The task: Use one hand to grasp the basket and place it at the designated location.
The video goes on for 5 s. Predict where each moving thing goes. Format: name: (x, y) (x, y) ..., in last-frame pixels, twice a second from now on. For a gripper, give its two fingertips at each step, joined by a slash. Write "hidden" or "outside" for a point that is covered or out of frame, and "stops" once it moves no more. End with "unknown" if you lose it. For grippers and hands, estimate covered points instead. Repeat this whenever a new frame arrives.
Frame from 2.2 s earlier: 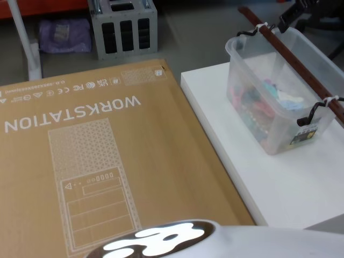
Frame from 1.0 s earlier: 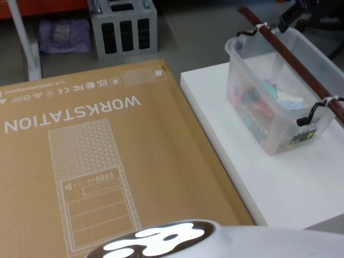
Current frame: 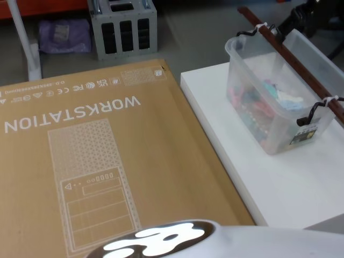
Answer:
clear plastic basket with brown bar handle: (285, 87) (285, 87) (285, 87) (285, 87) (285, 87) (285, 87) (285, 87) (286, 87) (286, 86) (285, 80) (283, 66)
black two-finger robot gripper: (278, 42)/(308, 35) (275, 57)/(304, 50) (274, 64)/(303, 56) (275, 68)/(303, 61) (275, 72)/(304, 65) (277, 76)/(305, 69) (280, 78)/(302, 71) (284, 75)/(297, 71) (287, 73)/(296, 70) (287, 66)/(296, 64) (287, 51)/(296, 48)

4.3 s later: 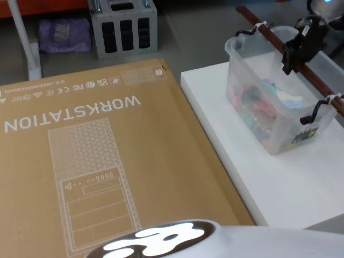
clear plastic basket with brown bar handle: (285, 86) (284, 72) (282, 58) (278, 53) (273, 47) (263, 47) (242, 53) (221, 61) (200, 75) (183, 89) (171, 107)
black two-finger robot gripper: (287, 73)/(296, 70) (287, 57)/(296, 54) (287, 42)/(296, 39) (281, 35)/(289, 31) (274, 28)/(282, 24) (263, 27)/(269, 23) (243, 35)/(248, 30) (224, 45)/(228, 40) (205, 61)/(209, 56) (188, 78)/(192, 72) (176, 96)/(178, 90)

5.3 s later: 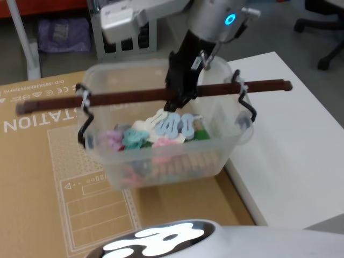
clear plastic basket with brown bar handle: (164, 121) (153, 133) (145, 136) (140, 145) (142, 151) (144, 157) (147, 160) (149, 162) stops
black two-finger robot gripper: (169, 110)/(170, 104) (160, 123)/(160, 117) (152, 127)/(152, 120) (147, 137)/(147, 130) (148, 143)/(148, 137) (149, 150)/(149, 143) (151, 155)/(149, 141) (153, 159)/(147, 135) (155, 160)/(145, 126) (154, 149)/(145, 113) (153, 132)/(145, 96)

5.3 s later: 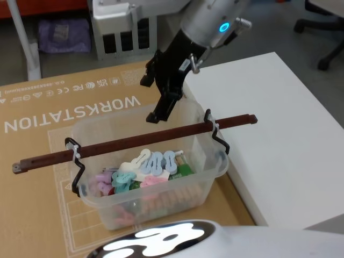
black two-finger robot gripper: (152, 121)/(146, 85) (153, 115)/(147, 78) (152, 122)/(145, 84) (150, 135)/(142, 98) (148, 149)/(140, 113) (149, 161)/(140, 126) (154, 172)/(144, 135) (154, 172)/(146, 137) (152, 163)/(149, 144) (152, 157)/(151, 149) (153, 156)/(152, 149)

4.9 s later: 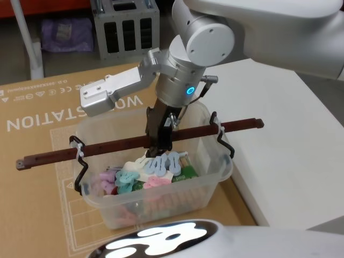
clear plastic basket with brown bar handle: (153, 162) (153, 156) (154, 136) (165, 106) (182, 91) (198, 75) (230, 62) (248, 55) (266, 52) (276, 52) (280, 54)
black two-finger robot gripper: (153, 156)/(152, 149) (152, 150)/(151, 143) (153, 128)/(154, 122) (165, 98)/(168, 92) (181, 80)/(184, 74) (196, 62)/(199, 56) (224, 49)/(230, 44) (241, 42)/(248, 38) (259, 38)/(266, 34) (270, 36)/(278, 33) (275, 37)/(283, 34)

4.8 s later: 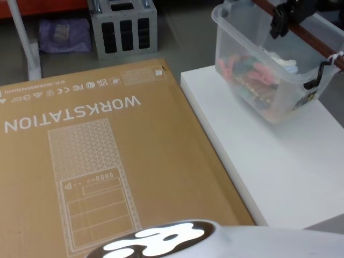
clear plastic basket with brown bar handle: (279, 53) (280, 54) (284, 58) (289, 60) (289, 65) (283, 71) (282, 75) (282, 78) (281, 81) stops
black two-finger robot gripper: (274, 37)/(282, 34) (275, 38)/(283, 35) (281, 41)/(290, 39) (286, 44)/(295, 42) (283, 51)/(292, 49) (278, 58)/(286, 56) (277, 61)/(286, 60) (276, 65)/(285, 63) (276, 68)/(285, 66) (275, 70)/(286, 68) (271, 69)/(293, 63)

